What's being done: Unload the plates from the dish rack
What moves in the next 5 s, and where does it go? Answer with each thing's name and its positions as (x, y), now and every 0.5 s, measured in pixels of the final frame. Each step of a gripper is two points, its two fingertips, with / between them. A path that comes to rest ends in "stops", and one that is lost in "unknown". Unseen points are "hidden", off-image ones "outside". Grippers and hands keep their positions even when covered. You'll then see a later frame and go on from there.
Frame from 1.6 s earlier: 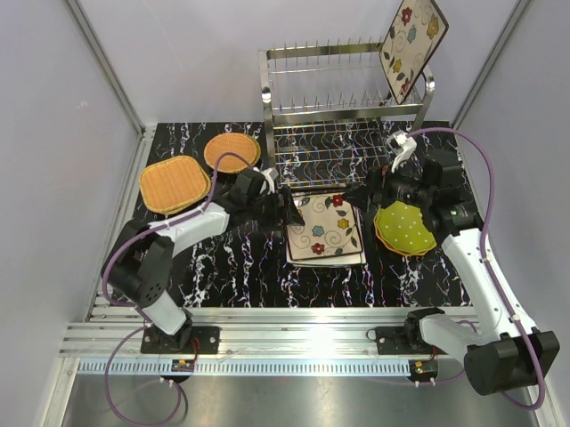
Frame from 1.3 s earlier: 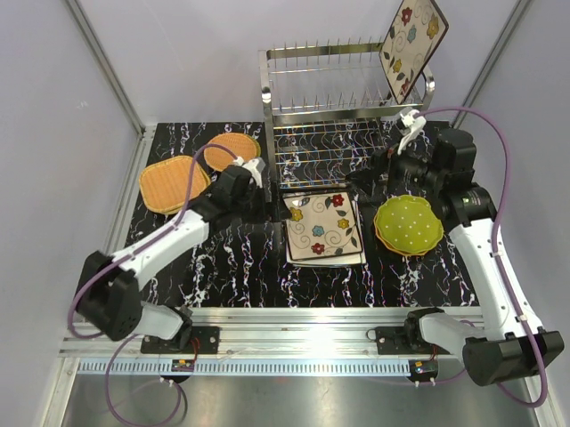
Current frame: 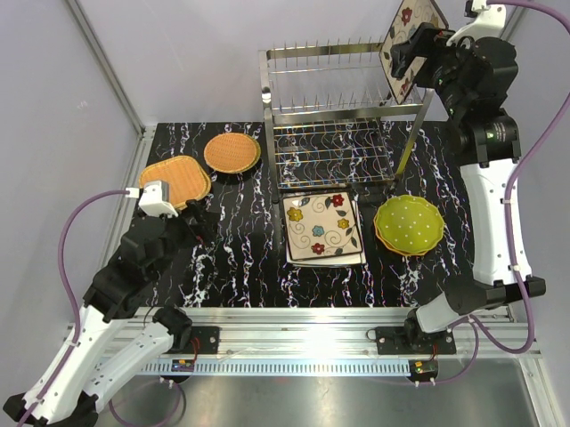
square cream floral plate: (411, 43) (411, 43) (411, 42) (407, 41) (403, 38) (404, 35) (410, 23) (410, 18) (404, 20) (393, 33) (357, 122)
robot's left gripper: (186, 218)/(217, 213) (185, 219)/(216, 214) (184, 219)/(216, 213) (185, 219)/(217, 212) (185, 218)/(217, 212) (186, 219)/(217, 212) (186, 219)/(217, 212) (189, 217)/(220, 210) (195, 212)/(225, 207) (209, 202)/(235, 204) (228, 192)/(247, 203)
robot's right gripper: (394, 48)/(431, 53) (399, 44)/(436, 54) (396, 51)/(427, 57) (407, 56)/(420, 57) (406, 53)/(412, 53) (408, 49)/(414, 49) (417, 31)/(423, 30) (415, 27)/(421, 27) (412, 28)/(417, 28) (397, 36)/(402, 37) (361, 128)/(363, 126)

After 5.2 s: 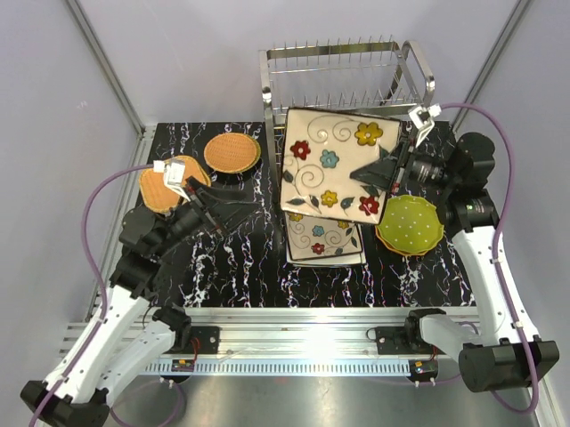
square cream floral plate: (339, 165) (317, 196) (304, 197) (301, 215) (295, 231) (302, 229) (316, 221) (321, 220) (326, 219) (322, 223) (321, 221)
robot's left gripper: (247, 193)/(259, 203) (270, 200)/(277, 203) (280, 206)/(282, 206) (278, 222)/(278, 222) (274, 236)/(275, 236) (284, 235)/(284, 234) (298, 225)/(298, 224) (306, 226)/(307, 226) (308, 223)/(313, 219) (299, 229)/(312, 221) (294, 227)/(311, 219)
robot's right gripper: (352, 173)/(353, 171) (331, 202)/(331, 201) (319, 201)/(319, 200) (318, 209)/(327, 199) (341, 198)/(360, 185) (346, 197)/(366, 184) (347, 197)/(367, 186) stops

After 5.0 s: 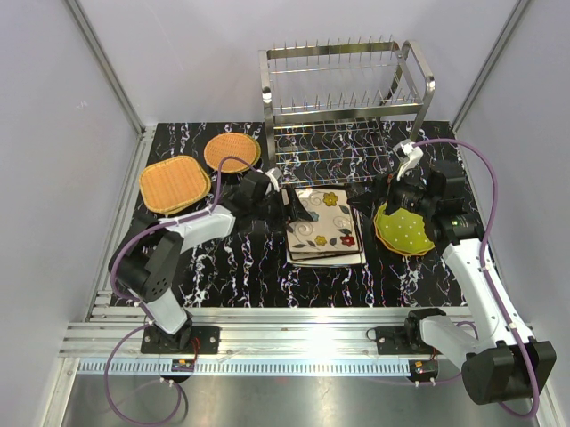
robot's left gripper: (294, 226)/(312, 219) (288, 226)/(308, 220) (282, 222)/(304, 218) (254, 203)/(282, 200) (197, 209)/(228, 204) (173, 222)/(206, 215) (167, 231)/(200, 223) (165, 233)/(197, 225) (162, 235)/(194, 227) stops
robot's right gripper: (349, 200)/(369, 189) (349, 200)/(369, 189) (350, 200)/(370, 190) (355, 199)/(378, 189) (376, 186)/(406, 181) (393, 179)/(426, 180) (406, 176)/(442, 181) (410, 177)/(445, 182) stops

